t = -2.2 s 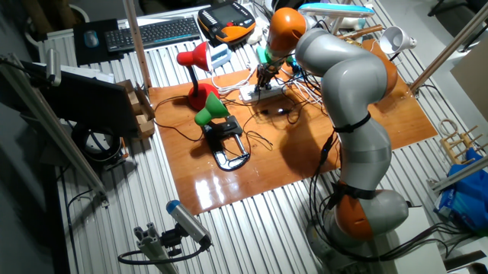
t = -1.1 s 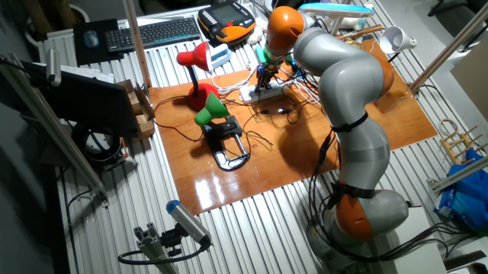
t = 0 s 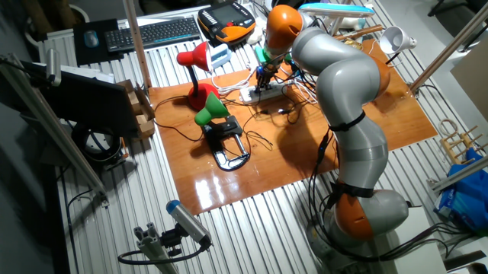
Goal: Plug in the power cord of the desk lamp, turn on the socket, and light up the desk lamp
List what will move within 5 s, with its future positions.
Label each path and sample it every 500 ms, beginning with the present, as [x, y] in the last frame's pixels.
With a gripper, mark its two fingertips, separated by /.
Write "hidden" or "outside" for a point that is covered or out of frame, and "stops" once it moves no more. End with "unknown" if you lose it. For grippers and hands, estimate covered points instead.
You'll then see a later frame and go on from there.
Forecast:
gripper: [257, 90]/[258, 92] [257, 90]/[258, 92] [257, 91]/[258, 93] [257, 91]/[258, 93] [257, 90]/[259, 95] [257, 88]/[259, 93] [259, 86]/[261, 91] [259, 84]/[262, 89] [260, 82]/[262, 85] [260, 83]/[260, 83] [258, 81]/[258, 81]

